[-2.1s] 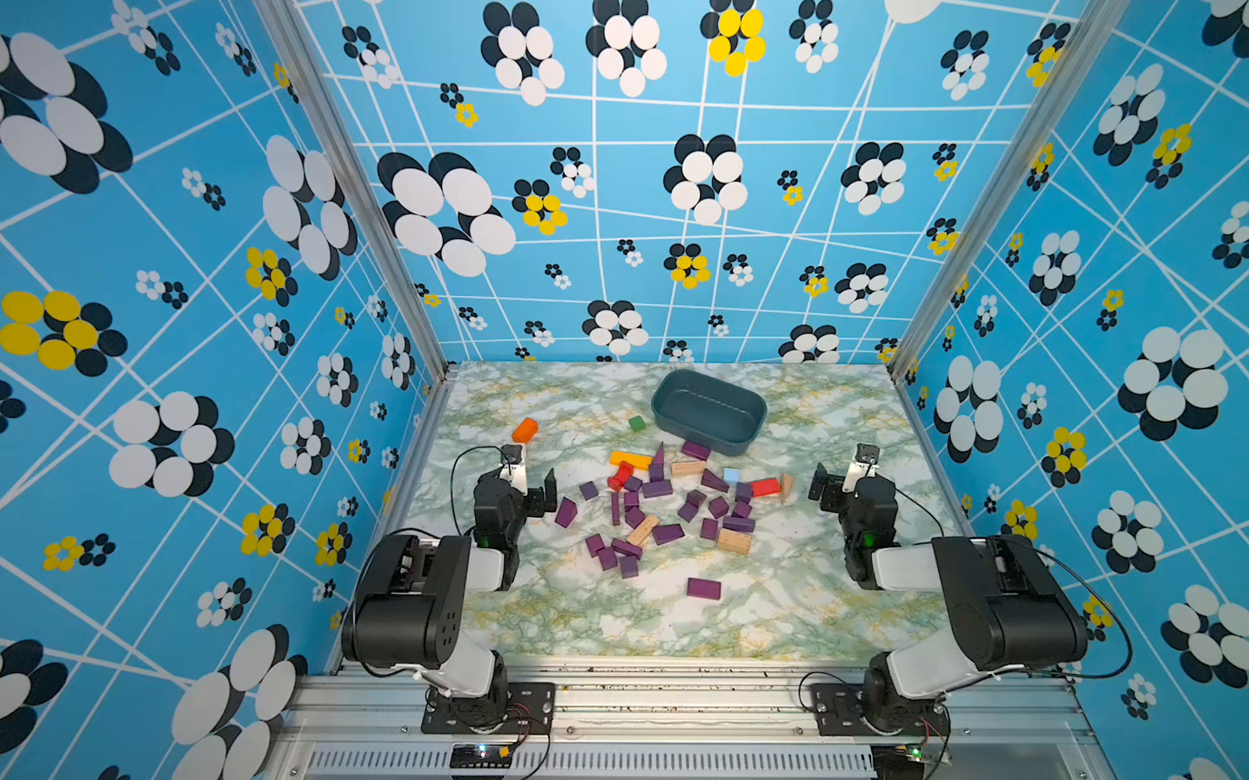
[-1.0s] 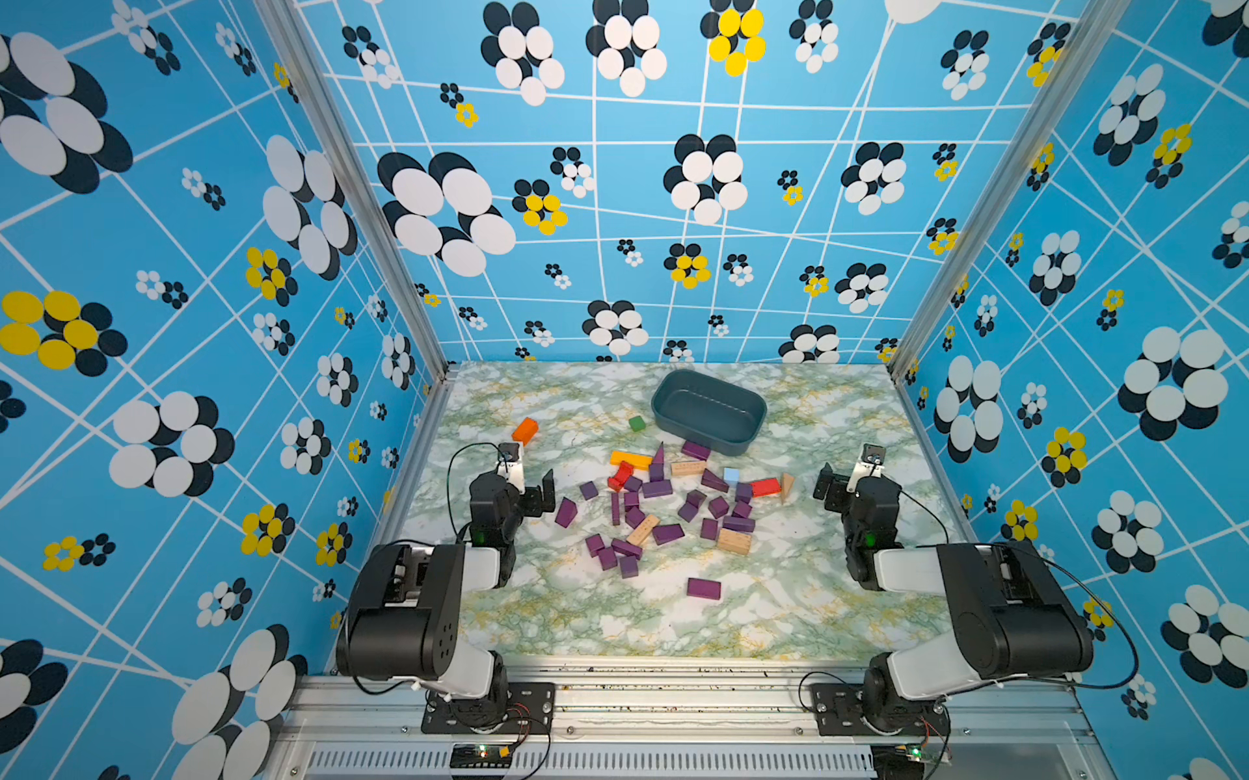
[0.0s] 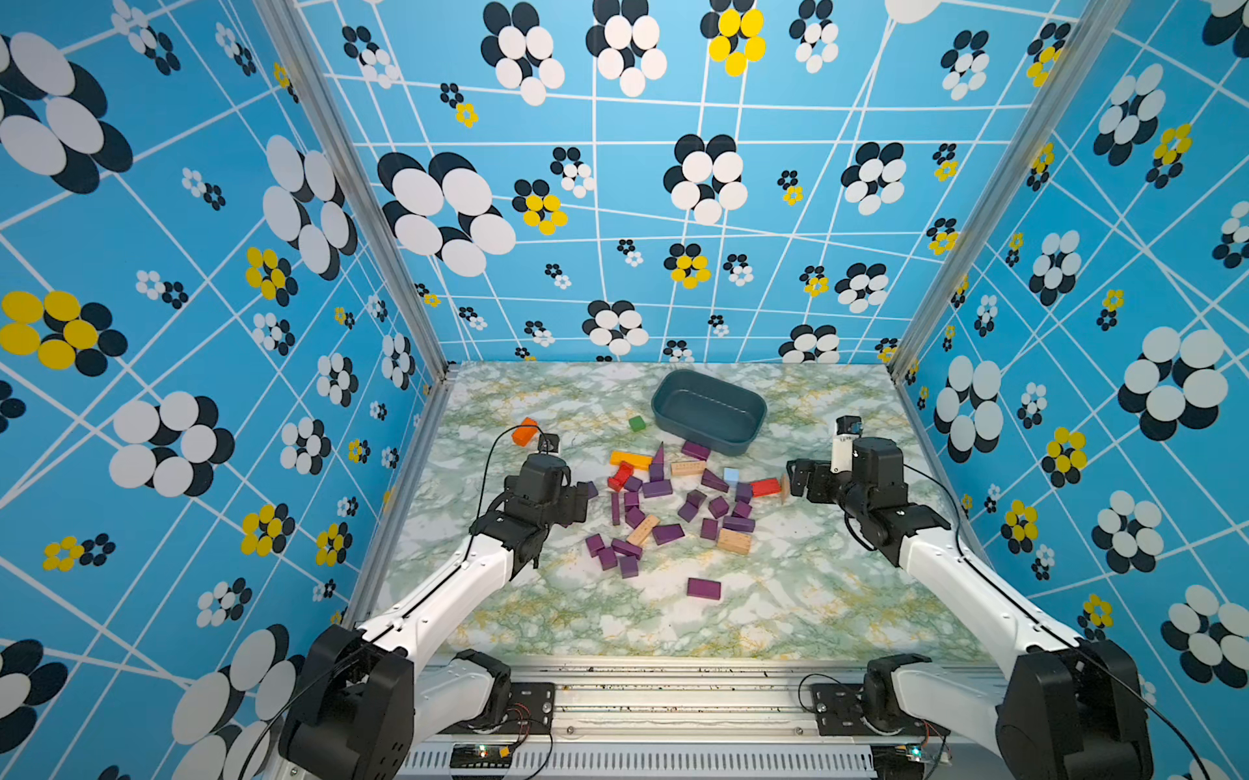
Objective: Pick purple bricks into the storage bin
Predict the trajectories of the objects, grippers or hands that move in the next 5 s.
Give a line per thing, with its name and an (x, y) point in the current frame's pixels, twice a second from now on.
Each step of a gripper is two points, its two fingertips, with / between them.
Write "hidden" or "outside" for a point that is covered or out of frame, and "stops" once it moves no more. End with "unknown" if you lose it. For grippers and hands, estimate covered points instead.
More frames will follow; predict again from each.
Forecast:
purple rectangular brick: (566, 513) (566, 513) (566, 513) (566, 513) (566, 513) (566, 515) hidden hidden hidden (706, 406) (706, 406)
robot's left gripper: (528, 483)/(579, 488) (546, 497)/(578, 501) (553, 500)/(577, 504) (558, 500)/(579, 504) (557, 506)/(575, 509) (560, 509)/(574, 511) (615, 445)/(630, 449) (677, 398)/(691, 402) (688, 361)/(712, 370) (665, 377)/(705, 395) (622, 442)/(668, 467)
robot's right gripper: (789, 465)/(834, 468) (773, 480)/(809, 487) (762, 488)/(795, 496) (761, 487)/(793, 495) (762, 489)/(794, 497) (763, 489)/(795, 498) (765, 498)/(799, 508) (766, 511)/(799, 523) (767, 518)/(799, 531) (765, 518)/(797, 531) (751, 518)/(788, 525)

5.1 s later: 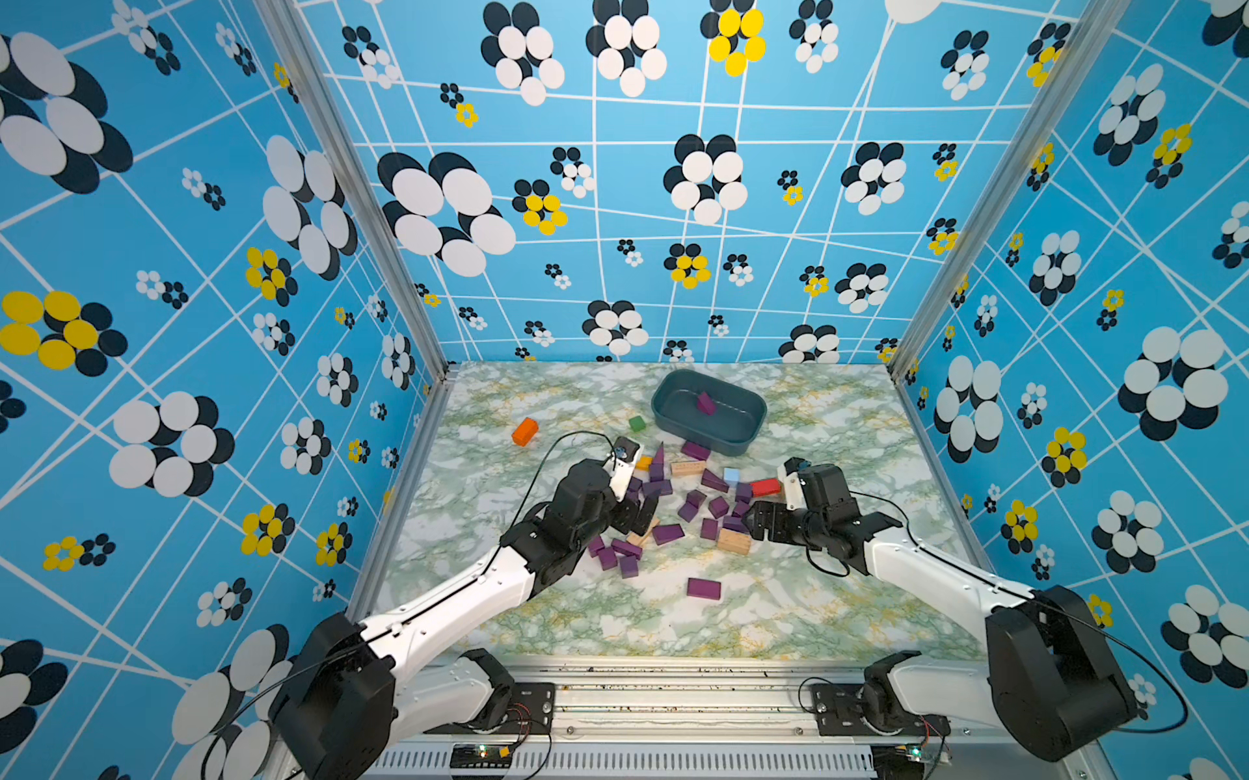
purple rectangular brick: (738, 523) (738, 523) (738, 523) (738, 523) hidden hidden hidden hidden (724, 419) stops
robot's left gripper: (614, 464)/(659, 491) (608, 505)/(650, 532) (621, 509)/(660, 541) (624, 514)/(662, 547) (623, 517)/(661, 548) (624, 517)/(662, 548) (623, 517)/(662, 547) (643, 522)/(676, 561) (653, 523)/(683, 569) (640, 517)/(676, 558) (617, 512)/(660, 540)
robot's right gripper: (743, 519)/(781, 524) (731, 515)/(765, 515) (725, 522)/(758, 521) (728, 523)/(758, 524) (735, 519)/(756, 520) (734, 512)/(747, 511) (734, 507)/(740, 506) (725, 428)/(732, 428) (719, 397)/(746, 400) (743, 424)/(773, 426) (740, 490)/(771, 492)

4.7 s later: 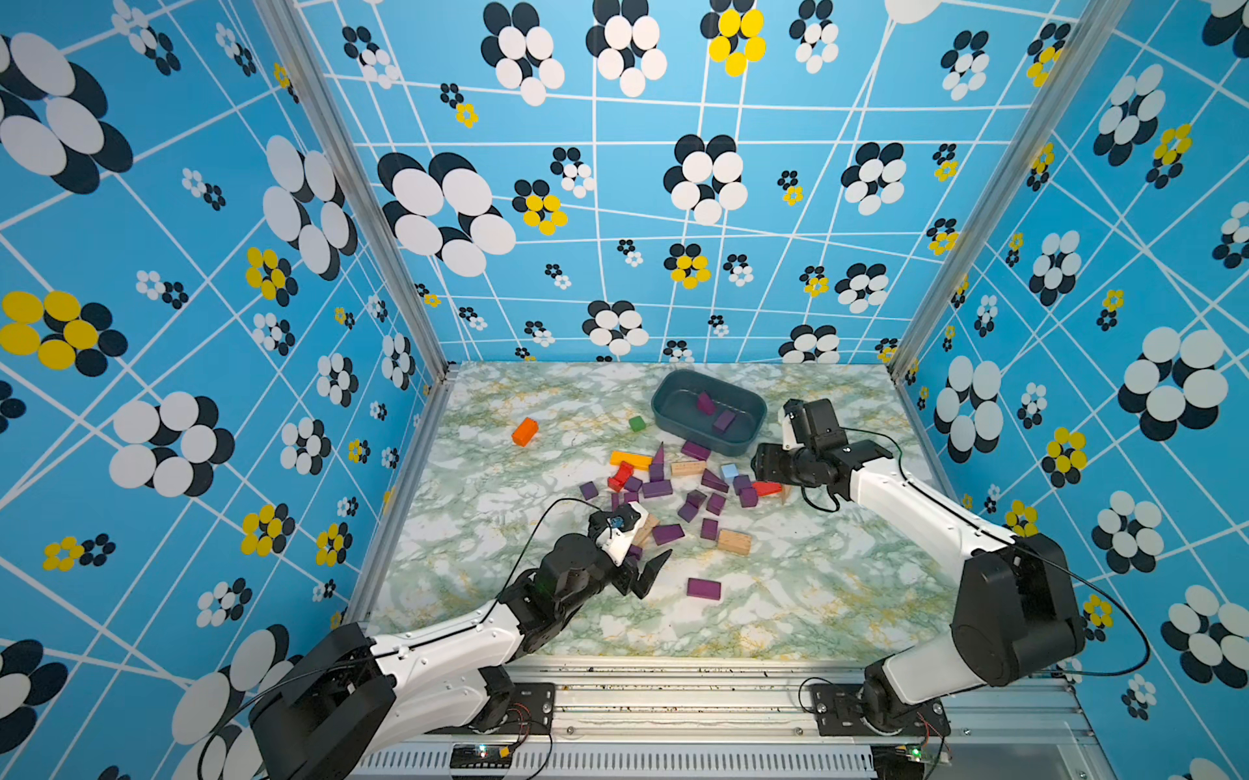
purple cube: (714, 503) (714, 503) (714, 503) (714, 503) hidden hidden hidden (718, 417) stops
robot's left gripper: (632, 515)/(670, 552) (616, 508)/(660, 535) (620, 516)/(661, 547) (632, 516)/(670, 551) (634, 518)/(671, 553) (631, 518)/(669, 552) (628, 519)/(666, 552) (623, 520)/(663, 550) (594, 508)/(642, 523) (562, 531)/(606, 530) (574, 545)/(608, 537)
robot's right gripper: (752, 463)/(783, 467) (732, 490)/(764, 491) (717, 499)/(742, 502) (708, 498)/(727, 501) (706, 494)/(720, 496) (706, 491)/(720, 493) (718, 422)/(731, 425) (718, 394)/(744, 396) (748, 442)/(780, 442) (747, 497)/(775, 496) (727, 502)/(747, 496)

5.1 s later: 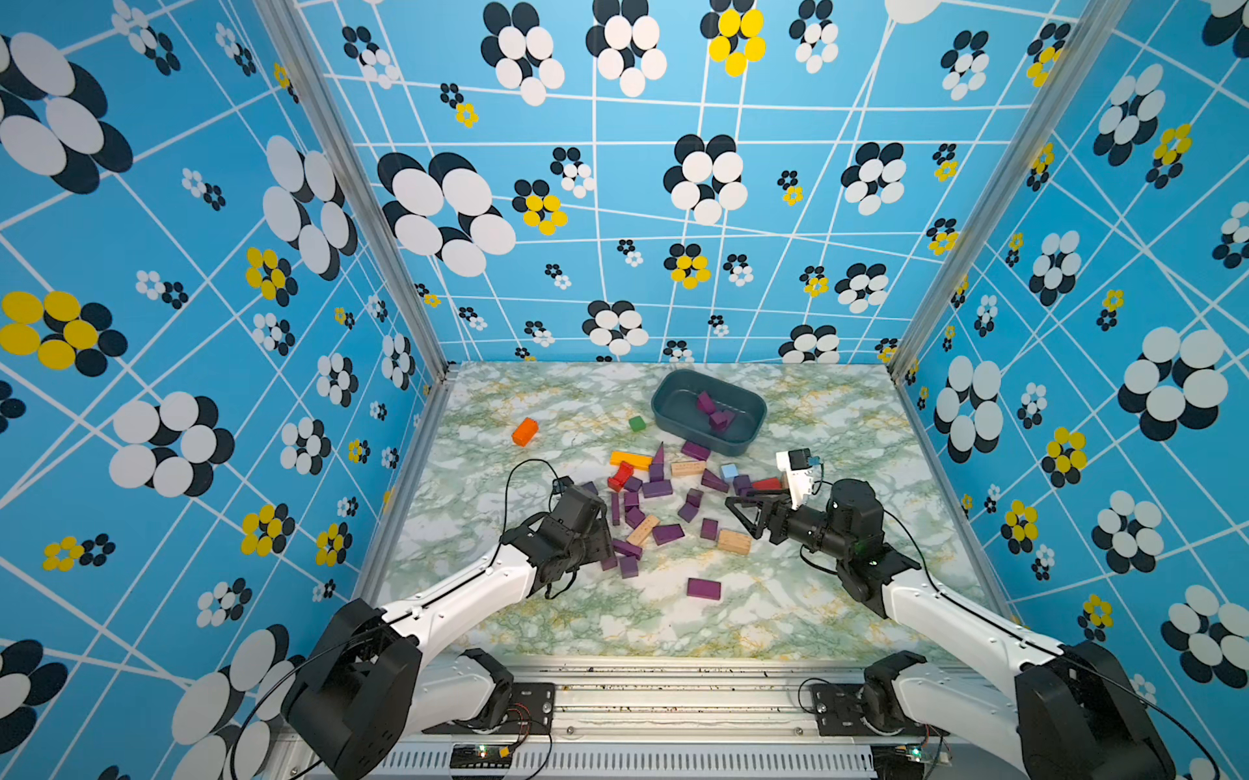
robot's left gripper: (574, 545)/(607, 536) (575, 547)/(605, 538) (578, 548)/(599, 543) (588, 521)/(603, 519) (646, 421)/(661, 422) (690, 390)/(703, 393) (674, 377)/(713, 392) (649, 436)/(694, 466) (623, 517)/(657, 564) (625, 524)/(658, 570) (612, 520)/(651, 559)
robot's right gripper: (727, 501)/(746, 494) (723, 497)/(744, 489) (723, 498)/(744, 491) (721, 498)/(743, 492) (728, 498)/(753, 495) (736, 496)/(767, 496) (738, 503)/(774, 506) (745, 500)/(778, 503) (743, 501)/(769, 502) (744, 495)/(757, 495) (733, 463)/(746, 464)

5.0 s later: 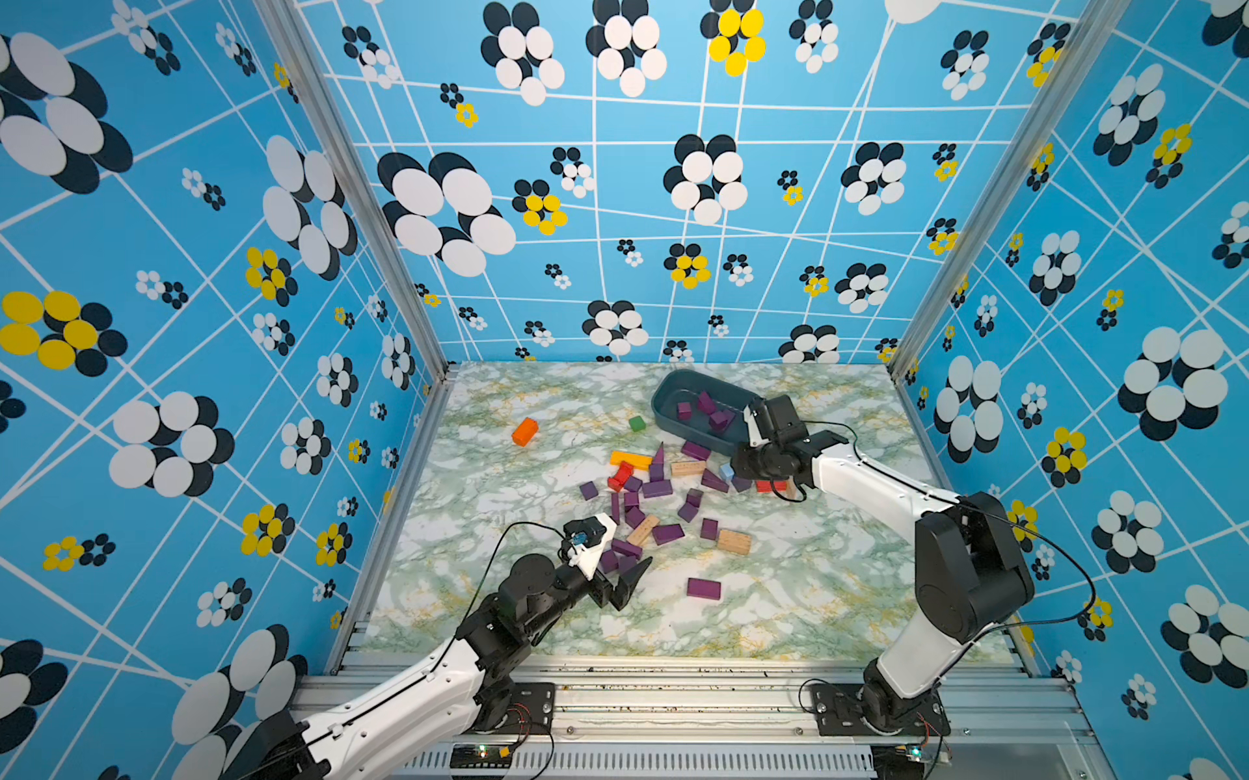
robot's left gripper: (612, 520)/(651, 559) (605, 517)/(646, 552) (592, 516)/(636, 544) (579, 500)/(622, 507) (608, 493)/(634, 498) (609, 496)/(630, 499) (610, 487)/(626, 490) (602, 495)/(619, 498) (604, 500)/(620, 503) (611, 508)/(623, 510) (618, 497)/(626, 499)
robot's right gripper: (733, 463)/(746, 464) (727, 407)/(749, 413) (750, 420)/(779, 425) (755, 505)/(781, 512) (739, 520)/(758, 523) (740, 522)/(759, 525) (739, 521)/(758, 524) (739, 521)/(759, 524) (740, 522)/(760, 524) (743, 524)/(763, 527) (743, 527)/(770, 529)

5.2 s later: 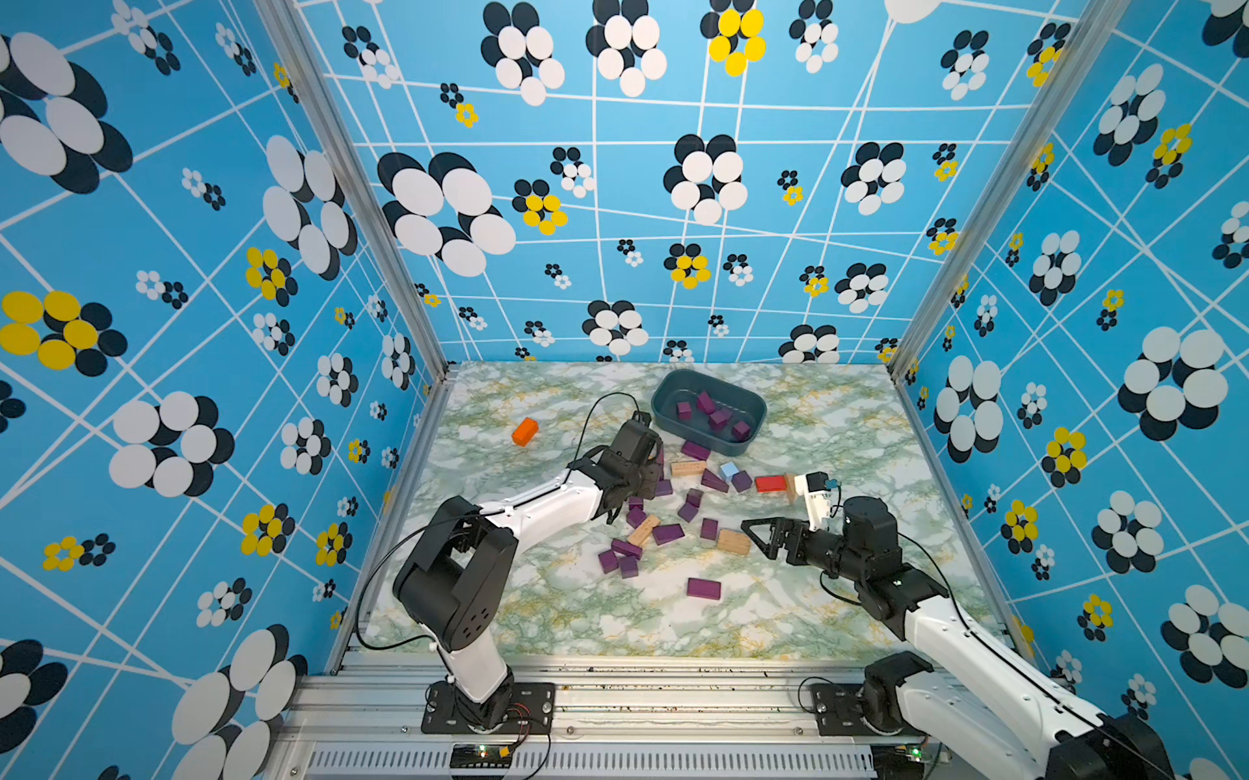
dark purple cube: (742, 482) (742, 482) (742, 482) (742, 482) (742, 482) (742, 482) (742, 482) (742, 482) hidden hidden (730, 435)
robot's left gripper: (637, 470)/(645, 471) (688, 409)/(695, 411) (688, 373)/(712, 383) (666, 391)/(707, 409) (632, 462)/(677, 481) (630, 512)/(668, 538) (644, 510)/(679, 540) (646, 510)/(680, 540) (646, 511)/(680, 541) (646, 513)/(680, 543) (622, 508)/(664, 528)
robot's right gripper: (743, 525)/(770, 527) (744, 526)/(771, 531) (749, 524)/(778, 532) (755, 531)/(791, 541) (751, 501)/(785, 507) (744, 490)/(764, 493) (738, 485)/(759, 487) (734, 481)/(751, 481) (735, 474)/(747, 475) (730, 406)/(741, 410) (739, 402)/(760, 412)

